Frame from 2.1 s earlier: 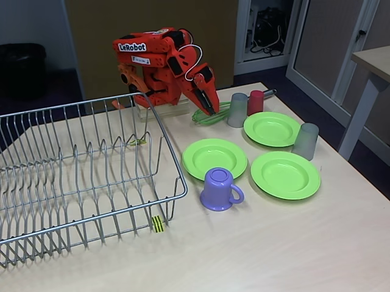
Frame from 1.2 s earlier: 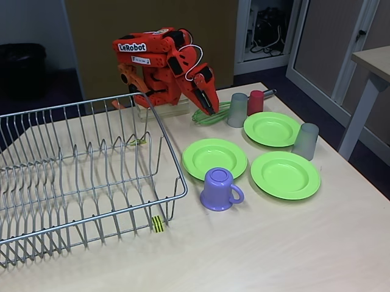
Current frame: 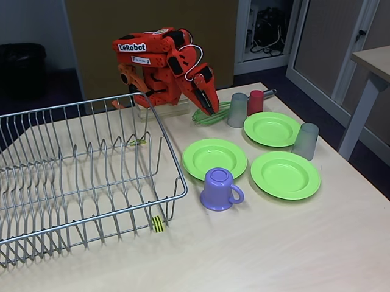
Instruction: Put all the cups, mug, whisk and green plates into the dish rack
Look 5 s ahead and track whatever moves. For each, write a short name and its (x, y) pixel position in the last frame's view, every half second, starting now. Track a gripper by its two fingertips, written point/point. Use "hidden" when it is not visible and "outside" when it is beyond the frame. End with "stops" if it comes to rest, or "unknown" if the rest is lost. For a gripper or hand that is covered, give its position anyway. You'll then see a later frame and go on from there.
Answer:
purple mug: (219, 190) (219, 190) (219, 190) (219, 190) (219, 190) (219, 190) (226, 188) (212, 159) (173, 120) (62, 175) (45, 203)
gripper: (210, 117)/(210, 117) (212, 103)/(213, 103) (233, 101)/(240, 101) (224, 137)/(233, 153) (223, 161)/(235, 183) (213, 172)/(221, 197) (216, 181)/(222, 195) (230, 164)/(242, 174) (159, 116)/(168, 117) (44, 167)/(38, 176) (42, 196)/(35, 207)

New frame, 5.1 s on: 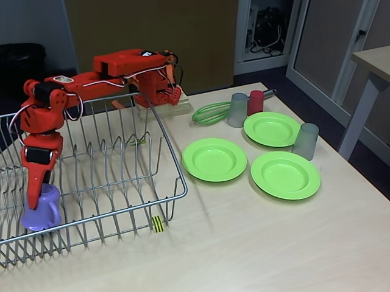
purple mug: (41, 209) (41, 212) (34, 221) stops
translucent grey cup: (305, 142) (305, 142) (305, 142) (305, 142) (305, 142) (305, 142) (305, 142) (305, 142) (305, 141) (305, 134) (296, 122)
gripper: (40, 196)/(33, 207) (41, 197)/(32, 212) (33, 199)/(24, 217) (57, 183)/(57, 195) (174, 152)/(188, 158) (267, 105)/(284, 114) (293, 107)/(306, 122) (303, 120)/(315, 135) (305, 129)/(317, 143) (309, 130)/(315, 136) (305, 111)/(313, 115)

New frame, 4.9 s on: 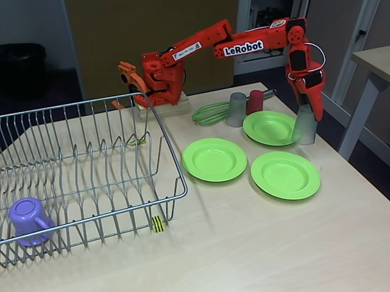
translucent grey cup: (305, 125) (244, 117) (118, 151) (82, 194) (72, 205) stops
gripper: (308, 115)/(315, 120) (256, 98)/(266, 100) (130, 136)/(132, 141) (86, 186)/(86, 194) (76, 183)/(75, 204) (77, 170)/(78, 192) (149, 132)/(157, 146) (234, 92)/(241, 99) (238, 78)/(241, 93) (241, 87)/(243, 103) (242, 98)/(244, 111)

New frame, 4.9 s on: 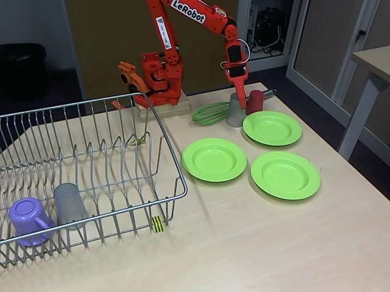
translucent grey cup: (236, 110) (237, 111) (237, 111) (237, 112) (236, 112) (234, 100) (229, 92) (183, 100) (133, 173) (117, 188) (103, 201)
gripper: (242, 96)/(244, 111) (242, 102)/(244, 108) (241, 102)/(245, 116) (239, 103)/(242, 117) (236, 105)/(237, 112) (233, 94)/(235, 101) (225, 84)/(231, 90) (180, 93)/(186, 96) (128, 162)/(132, 171) (112, 188)/(114, 199) (96, 188)/(96, 200)

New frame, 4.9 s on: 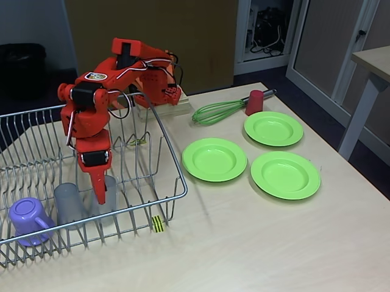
small red cup: (255, 103) (255, 103) (255, 103) (255, 103) (255, 103) (255, 103) (255, 103) (255, 103) (258, 99) (245, 96) (220, 94)
gripper: (99, 188)/(100, 200) (95, 186)/(95, 213) (114, 169)/(122, 191) (183, 124)/(196, 136) (258, 101)/(264, 106) (263, 81)/(258, 95) (265, 87)/(257, 102) (260, 95)/(255, 107) (259, 95)/(257, 101) (260, 82)/(259, 88) (233, 79)/(236, 84)

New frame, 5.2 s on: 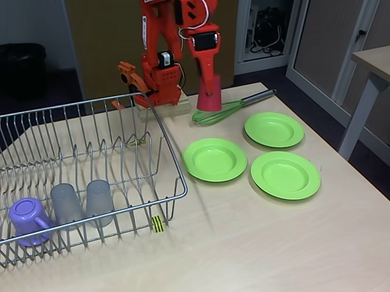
small red cup: (210, 93) (164, 133) (143, 177) (140, 200) (148, 206) stops
gripper: (208, 89)/(211, 94) (141, 130)/(144, 136) (123, 171)/(125, 181) (137, 195)/(145, 214) (137, 188)/(147, 216) (134, 151)/(142, 171) (206, 99)/(217, 108) (245, 88)/(253, 94) (253, 89)/(253, 89) (247, 92)/(258, 99) (248, 94)/(257, 100)

